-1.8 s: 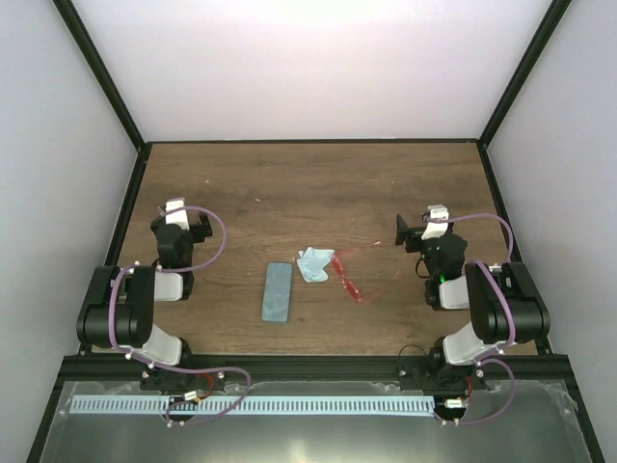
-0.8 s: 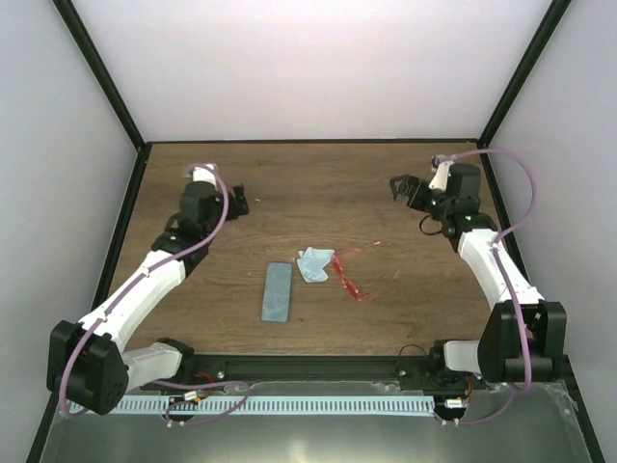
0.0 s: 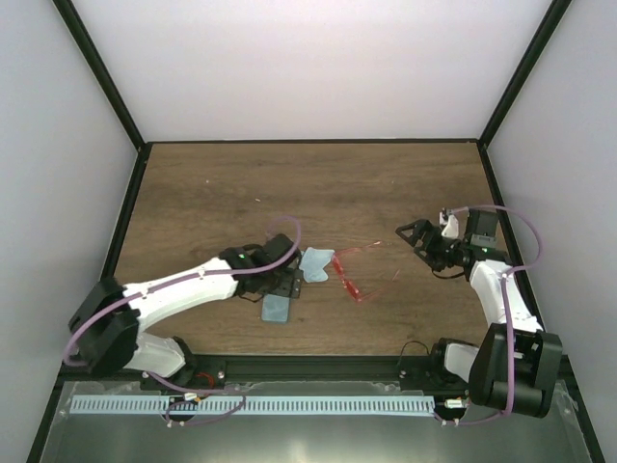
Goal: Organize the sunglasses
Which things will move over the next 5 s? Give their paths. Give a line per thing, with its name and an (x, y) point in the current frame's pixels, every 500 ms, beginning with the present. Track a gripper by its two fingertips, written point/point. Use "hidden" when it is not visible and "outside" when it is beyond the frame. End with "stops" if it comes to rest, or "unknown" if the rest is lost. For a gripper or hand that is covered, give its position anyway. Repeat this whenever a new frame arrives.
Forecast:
grey glasses case with green lining: (277, 292) (277, 292) (277, 292) (277, 292) (280, 289) (297, 277) (303, 271) (289, 287) (287, 293) stops
left gripper: (300, 282)/(276, 282) (300, 283)/(272, 283) (300, 284)/(269, 283) (296, 289)/(265, 287) (295, 289)/(266, 286) (307, 275)/(293, 277) (312, 270)/(301, 272) (304, 286)/(275, 283) (251, 250)/(248, 262) (232, 240)/(240, 257) (233, 243)/(242, 259)
right gripper: (395, 231)/(415, 252) (394, 234)/(415, 254) (393, 237)/(414, 257) (392, 239)/(414, 259) (394, 241)/(416, 260) (381, 230)/(400, 246) (365, 223)/(381, 235) (348, 231)/(362, 241) (311, 248)/(334, 256) (273, 274)/(320, 279) (264, 284)/(316, 289)

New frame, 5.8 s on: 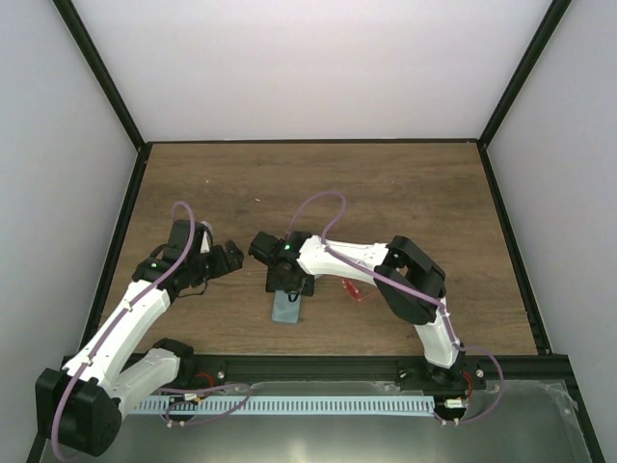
grey glasses case with green lining: (287, 293) (289, 287) (312, 246) (305, 239) (301, 235) (303, 235) (300, 243) (292, 255) (283, 265) (272, 274) (271, 277)
left gripper: (234, 244)/(243, 260) (239, 245)/(246, 259) (267, 239)/(262, 247) (285, 238)/(280, 244) (295, 235)/(290, 240) (295, 235)/(291, 240) (285, 239)/(282, 244) (271, 236)/(266, 243) (262, 240)/(257, 247) (261, 247)/(255, 253) (262, 253)/(256, 258)
right gripper: (268, 288)/(311, 293) (271, 285)/(309, 288) (301, 236)/(312, 246) (296, 231)/(304, 238) (294, 227)/(301, 233) (297, 226)/(304, 232) (295, 233)/(305, 238) (287, 242)/(303, 249) (277, 251)/(297, 259) (267, 259)/(286, 266) (265, 264)/(285, 270)

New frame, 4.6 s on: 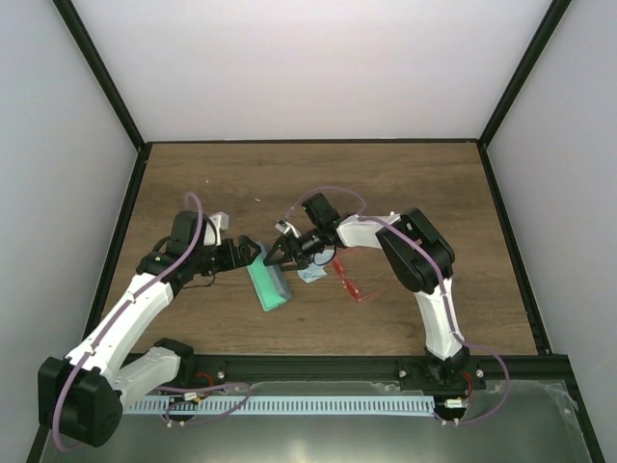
grey glasses case with green lining: (269, 277) (272, 277) (272, 277) (272, 277) (272, 277) (272, 277) (271, 276) (278, 266) (280, 253) (273, 240) (263, 225)
left gripper: (261, 249)/(255, 255) (262, 255)/(256, 259) (254, 246)/(250, 255) (250, 239)/(245, 254) (252, 241)/(245, 259) (257, 247)/(249, 263) (260, 248)/(254, 263) (262, 246)/(256, 259) (256, 240)/(251, 252) (248, 234)/(245, 245) (240, 228)/(239, 237)
right gripper: (264, 261)/(282, 268) (265, 265)/(286, 270) (278, 245)/(293, 250) (291, 226)/(303, 231) (299, 218)/(309, 223) (302, 216)/(312, 220) stops

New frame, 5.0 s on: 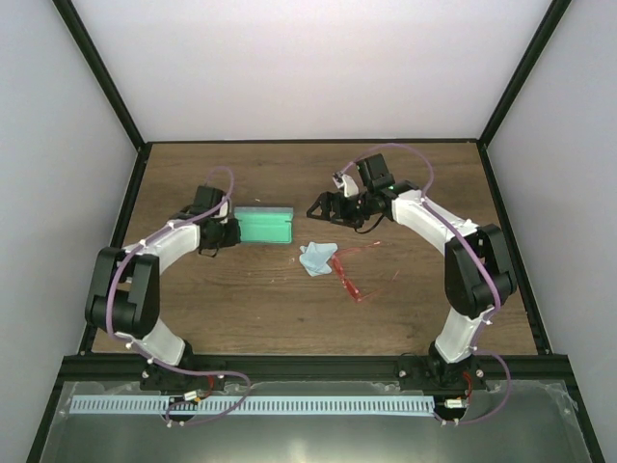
light blue cleaning cloth: (318, 258) (318, 258) (318, 258) (318, 258) (318, 258) (318, 258) (318, 258) (316, 260) (317, 259) (312, 253) (302, 257)
red sunglasses: (360, 272) (360, 272) (360, 272) (361, 272) (371, 275) stops
left gripper: (240, 228)/(239, 237) (246, 229)/(245, 238) (250, 217)/(249, 229) (250, 198)/(248, 213) (254, 210)/(252, 224) (254, 217)/(250, 231) (253, 225)/(248, 238) (250, 234)/(246, 247) (248, 238)/(244, 251) (248, 236)/(244, 249) (250, 232)/(246, 245)
right gripper: (307, 214)/(317, 219) (308, 217)/(318, 222) (316, 235)/(327, 240) (323, 261)/(335, 266) (340, 257)/(352, 263) (334, 255)/(341, 265) (321, 251)/(323, 268) (313, 257)/(317, 272) (312, 257)/(317, 269) (303, 246)/(308, 254) (297, 247)/(301, 253)

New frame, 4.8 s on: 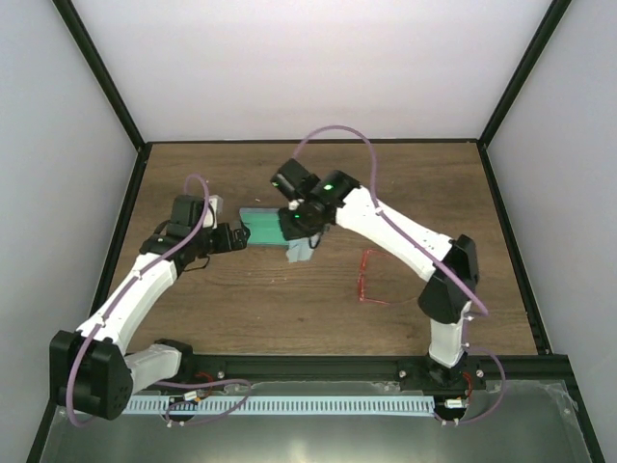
light blue cleaning cloth: (303, 244) (301, 273) (299, 283) (286, 278) (264, 280) (243, 281) (267, 298) (290, 308) stops
left gripper: (249, 231)/(245, 244) (251, 233)/(247, 246) (253, 237)/(248, 249) (247, 235)/(243, 247) (234, 227)/(235, 242) (221, 219)/(227, 236) (218, 218)/(226, 237) (227, 223)/(233, 241) (240, 233)/(240, 248) (249, 247)/(243, 257) (250, 250)/(245, 260)
right gripper: (289, 231)/(294, 237) (306, 266)/(310, 272) (302, 272)/(308, 277) (279, 265)/(285, 270) (267, 266)/(272, 271) (255, 267)/(260, 272) (286, 284)/(292, 290) (303, 291)/(313, 297) (293, 298)/(305, 303) (284, 317)/(295, 324) (284, 318)/(293, 324)

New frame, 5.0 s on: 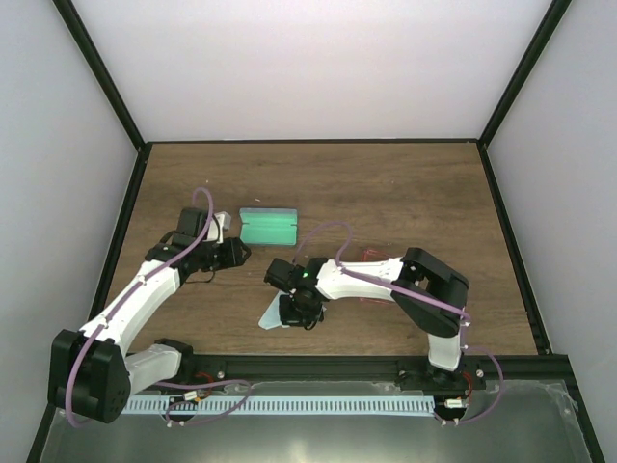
light blue cleaning cloth: (290, 309) (301, 318) (309, 323) (312, 326) (311, 324) (309, 320) (307, 317) (306, 313) stops
left gripper: (251, 250)/(245, 260) (252, 251)/(246, 260) (293, 278)/(288, 287) (307, 298)/(301, 305) (306, 300)/(299, 306) (302, 295)/(295, 301) (297, 289)/(291, 295) (296, 288)/(290, 294) (298, 285)/(291, 294) (299, 277)/(292, 290) (307, 263)/(298, 286)
right gripper: (283, 318)/(293, 324) (303, 326)/(310, 332) (313, 331)/(321, 337) (316, 333)/(324, 338) (319, 334)/(327, 339) (322, 335)/(331, 340) (302, 320)/(314, 325) (314, 329)/(323, 335) (322, 328)/(333, 334) (319, 307)/(334, 314) (323, 289)/(339, 295)

